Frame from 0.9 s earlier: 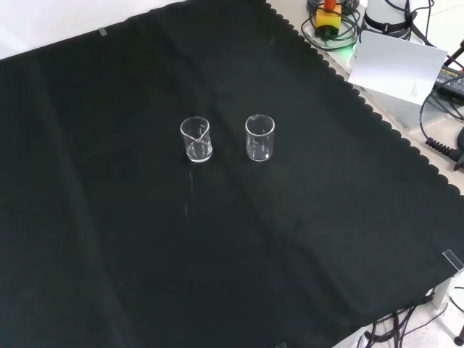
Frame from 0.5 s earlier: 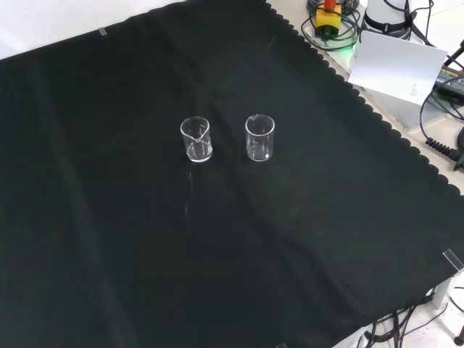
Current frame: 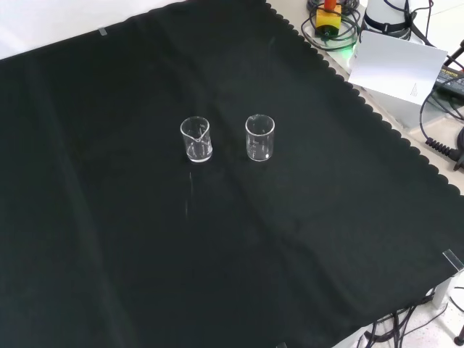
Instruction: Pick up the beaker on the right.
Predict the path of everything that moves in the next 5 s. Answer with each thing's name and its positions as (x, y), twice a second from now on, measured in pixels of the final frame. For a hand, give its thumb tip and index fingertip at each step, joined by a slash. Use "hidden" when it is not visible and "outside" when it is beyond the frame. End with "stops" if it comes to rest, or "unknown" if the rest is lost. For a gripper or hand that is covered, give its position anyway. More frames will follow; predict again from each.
white five-fingered robot hand: outside outside (219, 22)/(167, 8) (216, 43)/(162, 32) (214, 77)/(158, 70) (214, 103)/(160, 102) (216, 118)/(164, 119) (216, 125)/(165, 127) (217, 131)/(165, 135) (218, 136)/(166, 141) (218, 138)/(167, 145)

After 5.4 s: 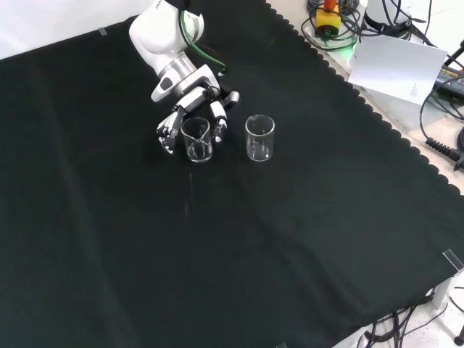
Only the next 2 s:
clear glass beaker: (196, 139) (197, 140) (196, 134) (193, 125) (191, 116)
white five-fingered robot hand: (218, 140)/(167, 148) (218, 143)/(172, 152) (216, 141)/(174, 147) (213, 135)/(174, 137) (210, 129)/(174, 127)

